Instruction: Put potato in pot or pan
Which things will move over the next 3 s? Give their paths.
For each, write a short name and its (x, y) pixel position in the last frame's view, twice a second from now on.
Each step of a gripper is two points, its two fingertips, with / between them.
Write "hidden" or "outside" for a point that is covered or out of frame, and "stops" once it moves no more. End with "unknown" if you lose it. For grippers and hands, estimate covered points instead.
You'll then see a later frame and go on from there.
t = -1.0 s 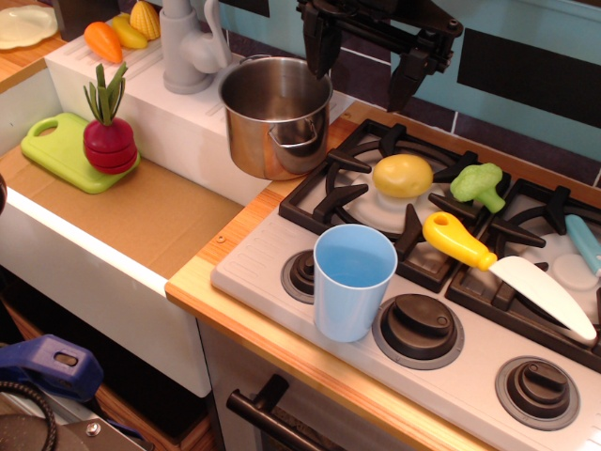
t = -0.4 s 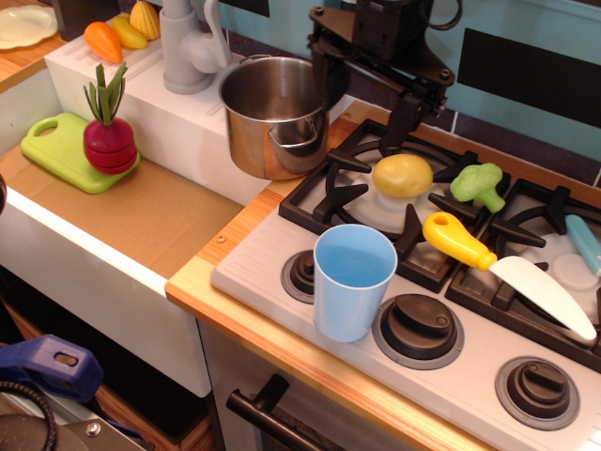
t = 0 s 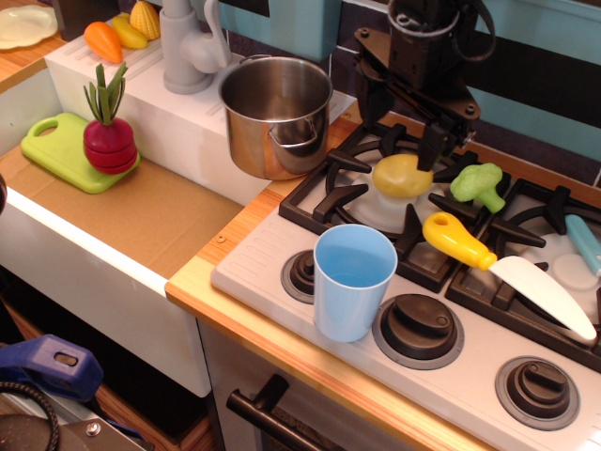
yellow potato: (403, 176) (402, 176) (397, 171) (388, 160) (358, 101) (305, 65) (282, 52)
black robot gripper: (369, 129)/(424, 170) (370, 158)/(422, 197) (369, 163)/(415, 195) (363, 152)/(405, 182) (335, 94)/(376, 125) (282, 58)/(321, 90) (259, 46)/(296, 77)

